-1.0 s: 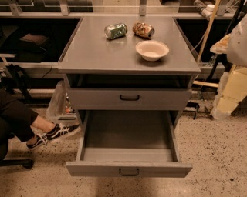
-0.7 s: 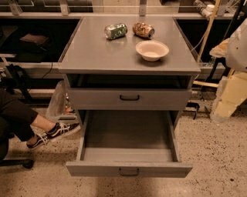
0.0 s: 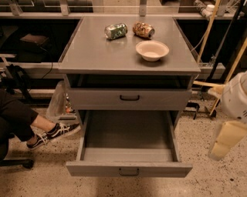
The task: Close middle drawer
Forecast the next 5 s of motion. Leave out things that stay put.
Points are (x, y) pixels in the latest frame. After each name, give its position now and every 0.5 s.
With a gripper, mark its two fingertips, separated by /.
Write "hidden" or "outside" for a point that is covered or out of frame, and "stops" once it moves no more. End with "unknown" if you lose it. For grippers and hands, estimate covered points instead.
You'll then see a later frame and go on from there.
grey drawer with black handle: (129, 139) (129, 139) (129, 139) (129, 139) (129, 139) (129, 139) (129, 139) (129, 139) (129, 137) (128, 127) (128, 117)
robot gripper: (208, 92)/(214, 158) (206, 118)/(211, 183) (205, 119)/(209, 184) (198, 145)/(201, 195) (189, 160)/(192, 195) (183, 167)/(186, 195) (181, 171)/(184, 195) (169, 173)/(174, 195) (158, 172)/(168, 195) (159, 151)/(164, 181) (161, 130)/(159, 165)

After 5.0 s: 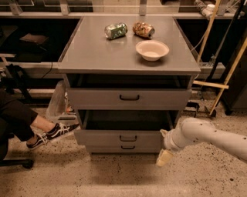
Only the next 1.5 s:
robot gripper: (161, 130)/(159, 165) (161, 131)/(160, 166) (159, 137)/(158, 168) (157, 141)/(156, 169)

